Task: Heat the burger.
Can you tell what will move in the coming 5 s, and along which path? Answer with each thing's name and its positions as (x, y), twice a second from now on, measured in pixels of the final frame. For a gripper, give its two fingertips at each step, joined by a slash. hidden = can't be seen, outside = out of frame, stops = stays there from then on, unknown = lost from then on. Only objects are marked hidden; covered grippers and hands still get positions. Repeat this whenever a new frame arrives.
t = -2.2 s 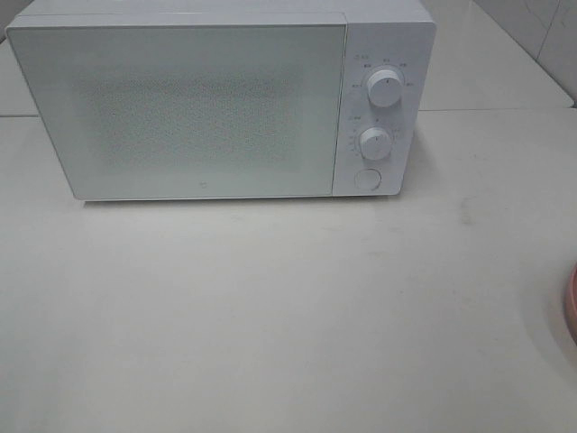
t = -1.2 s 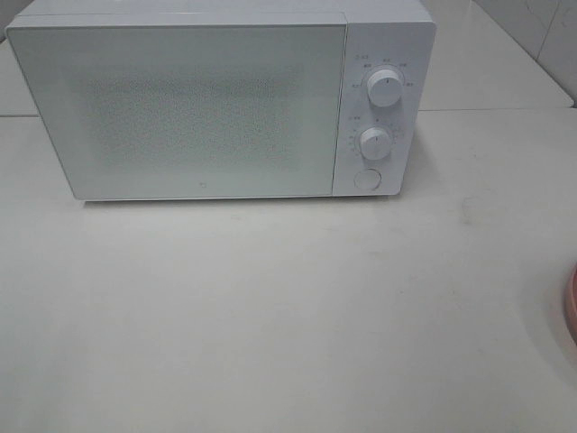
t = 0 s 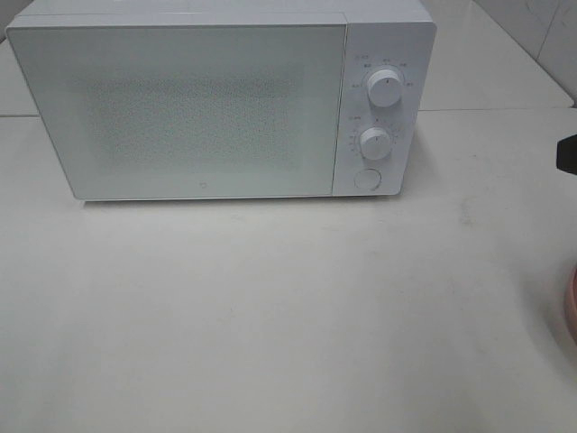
black robot gripper: outside (532, 176)/(537, 174) (461, 182)/(466, 179) (412, 183)/(417, 180) (397, 184)/(403, 181) (385, 185)/(391, 182) (389, 180)/(394, 177) (406, 189)/(409, 191) (407, 199)/(408, 205) (391, 198)/(392, 203) (377, 186)/(377, 192)

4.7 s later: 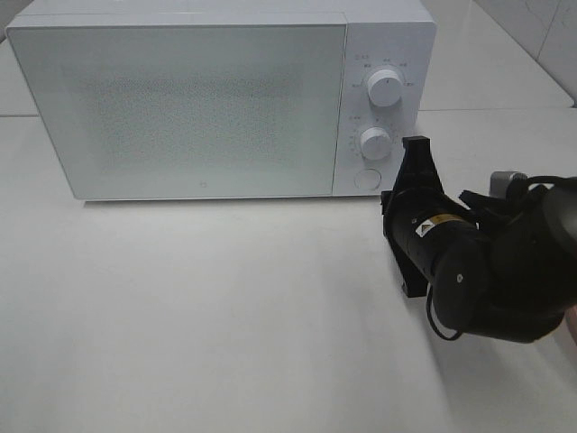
white microwave door: (189, 112) (189, 112) (189, 112) (189, 112) (188, 116) (176, 141) (143, 180) (136, 184) (130, 188) stops
black robot gripper: (384, 194)/(385, 199) (371, 181)/(372, 187) (369, 176)/(370, 181) (365, 176)/(366, 181) (363, 175)/(364, 180) (362, 174)/(363, 180) (363, 176)/(364, 181) (363, 180)/(365, 185) (366, 190)/(368, 195) (384, 227)/(388, 230) (442, 260)/(446, 264)

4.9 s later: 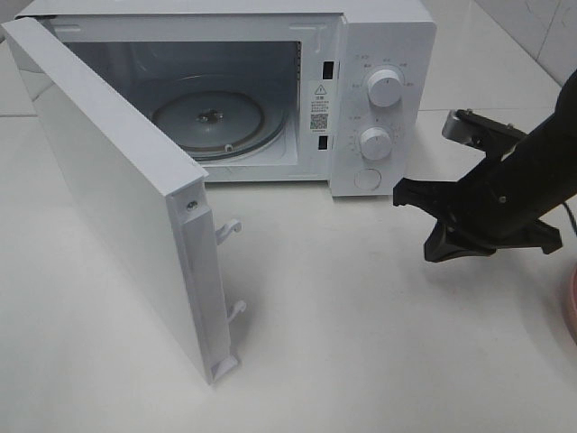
black robot gripper: (426, 256)/(431, 260) (502, 277)/(507, 280) (537, 288)/(561, 281) (551, 314)/(575, 293) (553, 340)/(575, 314) (539, 360)/(575, 327) (552, 365)/(575, 335) (567, 357)/(575, 335) (572, 348)/(575, 332) (575, 338)/(575, 329) (575, 323)/(575, 314)

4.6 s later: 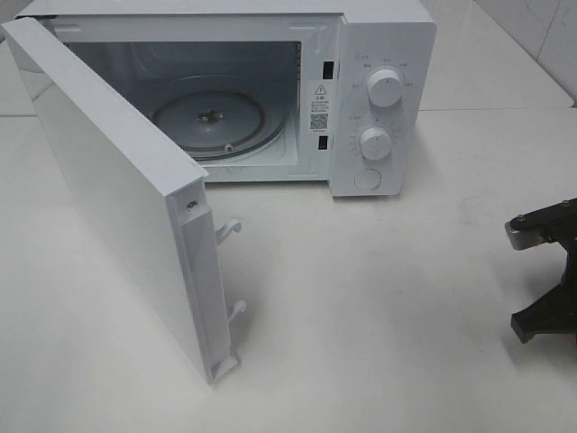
pink plate: hidden hidden hidden (571, 246) (564, 246) (537, 257) (492, 255) (442, 253) (402, 235) (390, 218) (383, 213)
burger: hidden hidden hidden hidden (567, 188) (536, 203) (466, 210) (399, 216) (359, 199) (349, 187) (343, 184)
black robot gripper: (575, 336)/(575, 328) (575, 319)/(575, 311) (575, 302)/(575, 294) (575, 289)/(575, 280) (575, 296)/(575, 285) (562, 311)/(566, 298) (534, 305)/(537, 292) (500, 298)/(504, 285) (471, 274)/(475, 261) (467, 254)/(471, 242) (467, 242)/(471, 231)

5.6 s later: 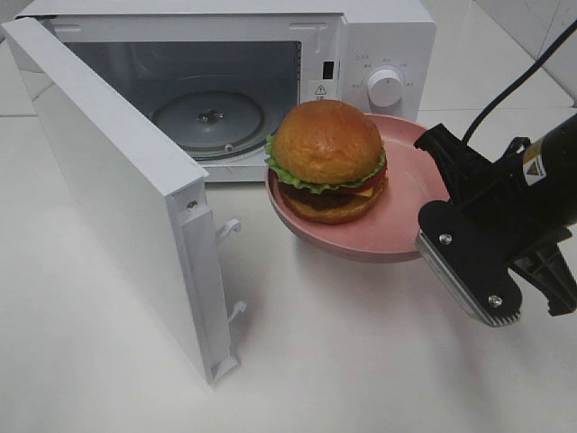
pink plate: (363, 188) (317, 185) (284, 176) (258, 166) (235, 157) (217, 137) (215, 125) (216, 118) (213, 113) stops
burger: (327, 161) (281, 161) (247, 150) (224, 142) (201, 133) (185, 111) (186, 98) (190, 92) (186, 90) stops
black robot gripper: (440, 215)/(444, 203) (386, 209)/(390, 197) (344, 196)/(348, 185) (313, 184)/(318, 173) (285, 174)/(289, 163) (257, 155)/(262, 145) (248, 144)/(252, 133) (243, 138)/(248, 127) (238, 133)/(243, 124) (237, 139)/(241, 122) (240, 152)/(245, 119)

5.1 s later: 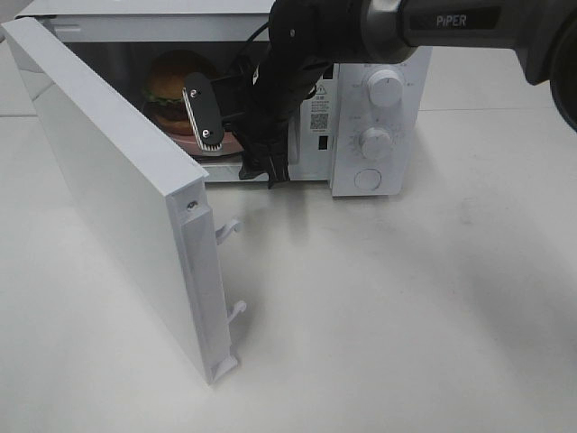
black robot gripper: (241, 155)/(245, 118) (255, 184)/(254, 119) (277, 187)/(274, 118) (296, 190)/(296, 117) (342, 216)/(347, 148) (405, 257)/(418, 199) (468, 297)/(488, 250) (514, 287)/(547, 244) outside outside outside

